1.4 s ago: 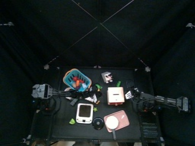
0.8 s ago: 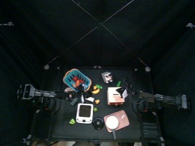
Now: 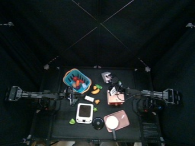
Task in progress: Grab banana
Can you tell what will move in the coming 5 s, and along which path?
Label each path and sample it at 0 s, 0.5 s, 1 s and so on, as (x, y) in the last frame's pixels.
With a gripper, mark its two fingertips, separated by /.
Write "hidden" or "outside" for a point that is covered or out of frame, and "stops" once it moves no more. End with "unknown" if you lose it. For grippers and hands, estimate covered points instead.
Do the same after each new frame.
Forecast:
robot's left gripper: (83, 95)/(83, 96) (80, 93)/(80, 94) (79, 92)/(79, 94) stops
robot's right gripper: (107, 89)/(107, 89) (99, 91)/(100, 90) (94, 94)/(98, 89) (94, 93)/(98, 88) (95, 96)/(97, 89) (94, 96)/(96, 89) (94, 96)/(96, 90) (95, 96)/(96, 90) (95, 97)/(96, 91) (95, 97)/(96, 92) (95, 100)/(96, 94)

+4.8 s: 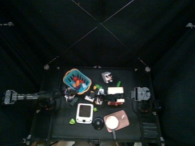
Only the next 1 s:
small orange toy food piece: (97, 102) (98, 105) (102, 107)
robot's right gripper: (95, 100)/(96, 94) (94, 99)/(95, 93) (92, 97)/(94, 92)

